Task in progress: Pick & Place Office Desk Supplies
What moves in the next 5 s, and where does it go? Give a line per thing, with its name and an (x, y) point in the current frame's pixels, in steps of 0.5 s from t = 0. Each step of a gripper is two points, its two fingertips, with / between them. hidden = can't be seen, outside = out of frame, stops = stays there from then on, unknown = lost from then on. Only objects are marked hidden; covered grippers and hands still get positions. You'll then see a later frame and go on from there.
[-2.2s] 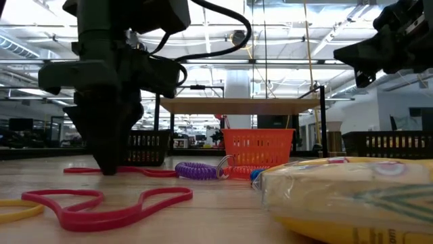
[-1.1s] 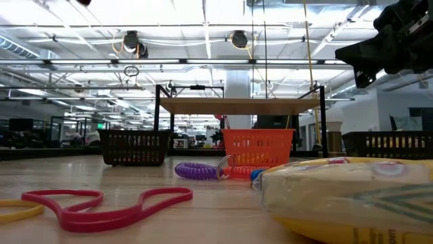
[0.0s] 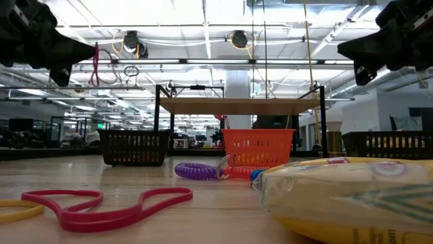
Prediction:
red rubber band: (103, 68) (109, 50) (133, 80) (137, 127) (134, 148) (134, 153) (135, 158) stops
robot's left gripper: (96, 50)/(96, 50) (109, 14)/(109, 14) (135, 72)/(135, 72) (141, 123)/(141, 123) (141, 128)/(144, 126) (142, 42)/(144, 33) (116, 19)/(115, 17) (110, 47)/(109, 47) (107, 70)/(107, 70) (111, 64)/(111, 64) (153, 85)/(152, 84)
robot's right gripper: (341, 56)/(341, 56) (341, 48)/(341, 48) (341, 47)/(341, 47) (341, 48)/(341, 49) (341, 49)/(341, 49) (340, 52)/(340, 53) (340, 52)/(340, 52) (339, 53)/(339, 53) stops

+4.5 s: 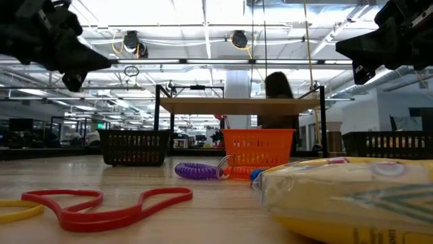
purple spiral wrist coil: (199, 171) (199, 171) (199, 171) (198, 171) (181, 141) (155, 91) (128, 40) (127, 45) (158, 47) (226, 86) hidden
robot's left gripper: (111, 64)/(111, 64) (153, 85)/(152, 84) (189, 143)/(175, 146) (192, 171)/(175, 177) (175, 178)/(173, 179) (175, 42)/(175, 42) (129, 35)/(129, 35) (118, 49)/(118, 49) (156, 38)/(156, 38) (235, 79)/(235, 79) (248, 120)/(250, 118)

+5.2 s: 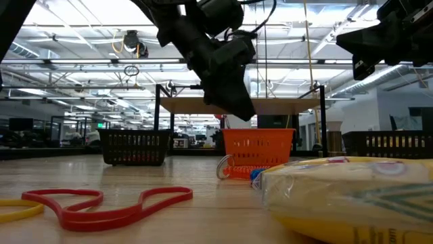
yellow wrapped packet: (355, 176) (355, 176) (355, 176) (355, 176) (355, 176) (355, 176) (356, 175) (358, 172) (359, 172) (364, 168) (370, 140)
robot's left gripper: (247, 116)/(251, 112) outside (128, 11)/(128, 11) (116, 56)/(116, 56) (118, 63)/(117, 63) stops
robot's right gripper: (340, 47)/(339, 47) (340, 46)/(340, 46) (337, 52)/(337, 52) (335, 31)/(335, 31) (319, 8)/(318, 9) (339, 43)/(321, 79) (348, 57)/(322, 100) (347, 83)/(332, 119) (369, 150)/(360, 160) (386, 179)/(377, 176) (361, 125)/(354, 127)

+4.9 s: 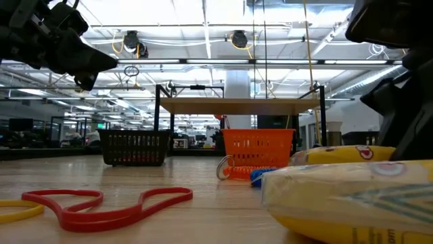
yellow wrapped packet: (369, 164) (373, 42) (384, 62) (392, 86) (399, 120) (405, 139) stops
robot's left gripper: (116, 62)/(115, 60) (116, 62)/(115, 60) (116, 62)/(115, 60) (118, 58)/(117, 56) (118, 58)/(117, 57) (119, 55)/(118, 54) (124, 54)/(124, 52) (125, 69)/(125, 69) (123, 42)/(123, 42) (111, 47)/(111, 47) (95, 68)/(91, 64)
robot's right gripper: (361, 137)/(355, 138) (354, 38)/(348, 47) (357, 11)/(354, 17) (378, 74)/(378, 75) (401, 111)/(399, 111) (403, 107)/(394, 110) (336, 32)/(334, 36) (340, 35)/(340, 35) (345, 35)/(345, 35) (338, 46)/(338, 46) (333, 51)/(333, 51)

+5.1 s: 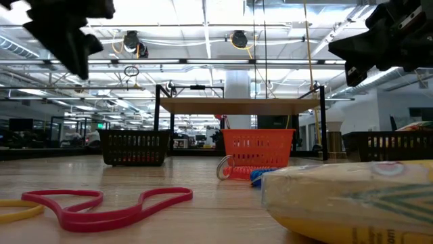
red rubber band: hidden hidden hidden hidden hidden hidden (29, 14) (36, 32) (72, 28) (118, 60) (135, 120)
robot's left gripper: (86, 79)/(78, 75) (9, 114)/outside outside outside outside outside outside (20, 13)/(20, 13) outside (115, 53)/(115, 53) (134, 114)/(134, 114)

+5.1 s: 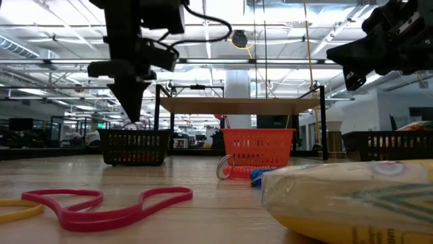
red rubber band: (136, 131) (136, 155) stops
blue spiral wrist coil: (280, 176) (280, 176) (280, 176) (280, 176) (280, 176) (280, 176) (281, 176) (282, 177) (298, 146) (314, 100) (325, 46)
robot's left gripper: (132, 121)/(132, 121) (133, 123)/(127, 124) (139, 59)/(131, 50) (109, 43)/(109, 43) (99, 69)/(99, 69) (104, 78)/(103, 78) (105, 81)/(105, 80) (106, 81)/(105, 80) (106, 80)/(105, 78) (106, 79)/(105, 77) (114, 64)/(113, 63)
robot's right gripper: (331, 57)/(331, 58) (331, 58)/(331, 59) (331, 59)/(331, 59) (331, 61)/(331, 61) (330, 55)/(330, 55) (308, 42)/(308, 42) (279, 68)/(277, 73) (290, 116)/(289, 125) (291, 149)/(291, 150) (299, 47)/(298, 49) outside

